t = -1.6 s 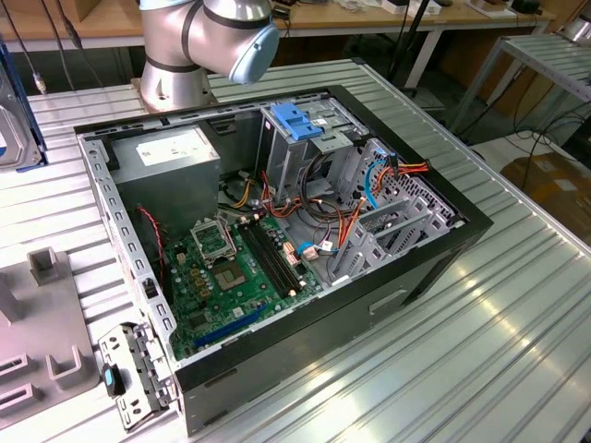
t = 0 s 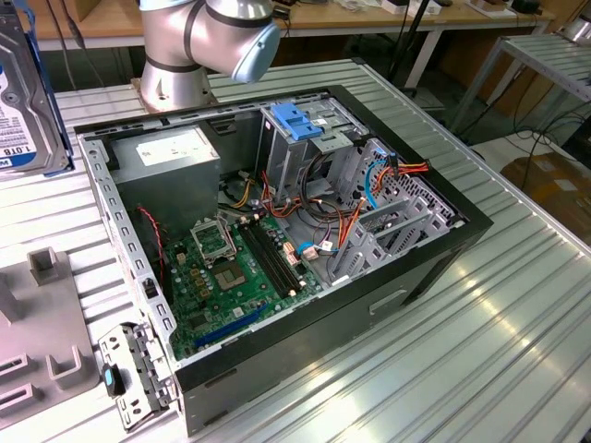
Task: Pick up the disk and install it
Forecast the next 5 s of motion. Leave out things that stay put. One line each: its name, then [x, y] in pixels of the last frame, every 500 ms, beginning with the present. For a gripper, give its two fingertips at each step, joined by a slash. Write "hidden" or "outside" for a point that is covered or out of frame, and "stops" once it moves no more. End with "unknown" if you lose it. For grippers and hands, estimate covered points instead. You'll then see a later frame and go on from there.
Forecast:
hard disk in blue caddy: [0, 94] [0, 94] [2, 94] [12, 94] [22, 94] [31, 94] [36, 94] [40, 94] [45, 93] [49, 93] [54, 93]

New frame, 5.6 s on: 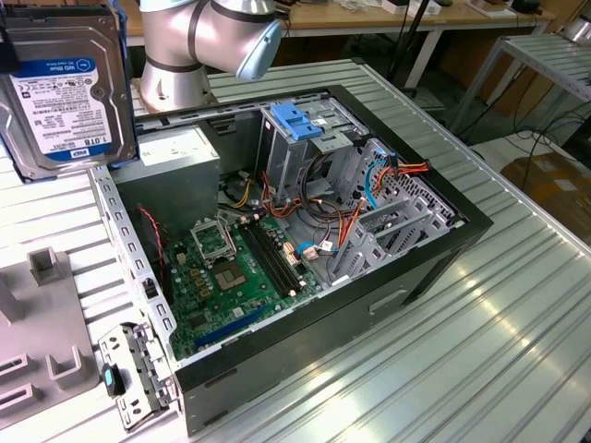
hard disk in blue caddy: [62, 92] [69, 92] [76, 91] [80, 91] [84, 91] [90, 90] [98, 89] [105, 88] [113, 87] [121, 85] [131, 84]
gripper: [5, 57]/[10, 77] [13, 56]/[18, 76] [22, 56]/[27, 75] [24, 55]/[30, 74] [28, 55]/[33, 74] [34, 55]/[40, 73] [43, 54]/[50, 72] [54, 53]/[61, 71] [66, 52]/[73, 70] [79, 51]/[87, 68] [89, 50]/[97, 67]

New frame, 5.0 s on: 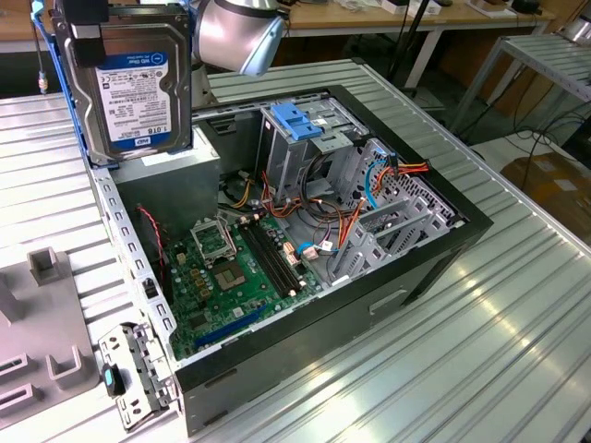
hard disk in blue caddy: [131, 84] [139, 83] [147, 83] [155, 82] [163, 81] [170, 80] [177, 80] [183, 82] [191, 86] [195, 89] [196, 90]
gripper: [89, 50]/[97, 67] [96, 49]/[104, 66] [105, 49]/[113, 66] [113, 48]/[122, 65] [122, 47]/[131, 64] [130, 47]/[139, 63] [138, 47]/[148, 63] [146, 53]/[156, 70] [157, 56]/[168, 73] stops

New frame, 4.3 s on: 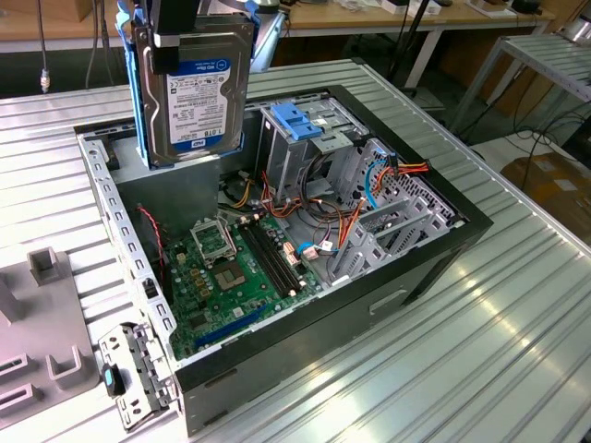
hard disk in blue caddy: [195, 89] [196, 90] [197, 90] [198, 91] [198, 93] [200, 94] [201, 95] [202, 96] [205, 95] [207, 95] [210, 95]
gripper: [157, 56]/[168, 73] [157, 56]/[168, 73] [158, 58]/[169, 74] [160, 59]/[171, 76] [162, 61]/[172, 78] [163, 62]/[174, 79] [164, 63]/[175, 80] [165, 63]/[176, 81] [168, 63]/[179, 81] [175, 63]/[186, 80] [176, 62]/[187, 80]

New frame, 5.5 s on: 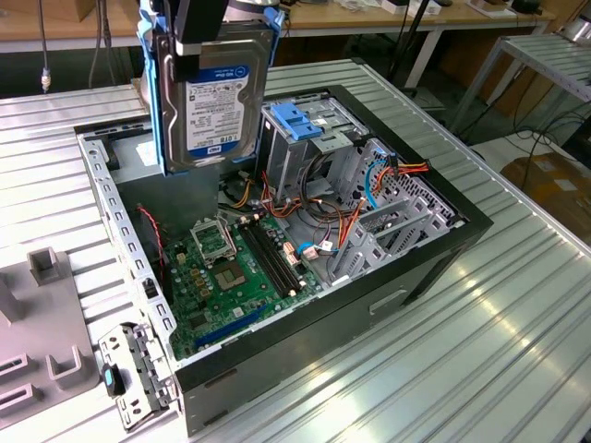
hard disk in blue caddy: [212, 95] [214, 98] [216, 100] [219, 102] [221, 105] [223, 107] [226, 111] [229, 115] [233, 120] [237, 124] [246, 125]
gripper: [177, 63]/[188, 81] [179, 67]/[191, 84] [181, 69]/[192, 86] [183, 71]/[195, 89] [185, 73]/[197, 91] [187, 76]/[200, 94] [190, 80]/[203, 98] [193, 83]/[206, 102] [196, 88]/[209, 108] [202, 92]/[216, 112] [215, 93]/[229, 113]

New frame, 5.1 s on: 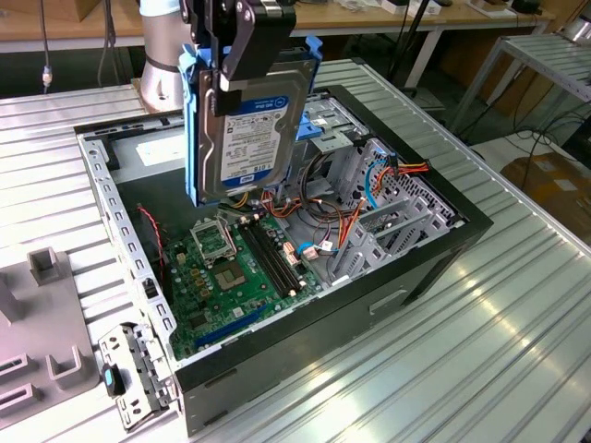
hard disk in blue caddy: [248, 126] [260, 124] [271, 122] [281, 120] [289, 126] [297, 133] [305, 139] [313, 146] [320, 149] [329, 150] [334, 150]
gripper: [219, 93]/[233, 113] [231, 92]/[246, 111] [242, 91]/[256, 110] [252, 90]/[267, 108] [261, 90]/[276, 108] [269, 99]/[285, 117] [279, 109]/[295, 128] [288, 117]/[305, 137] [298, 120]/[315, 140] [308, 120]/[325, 140] [314, 120]/[331, 139]

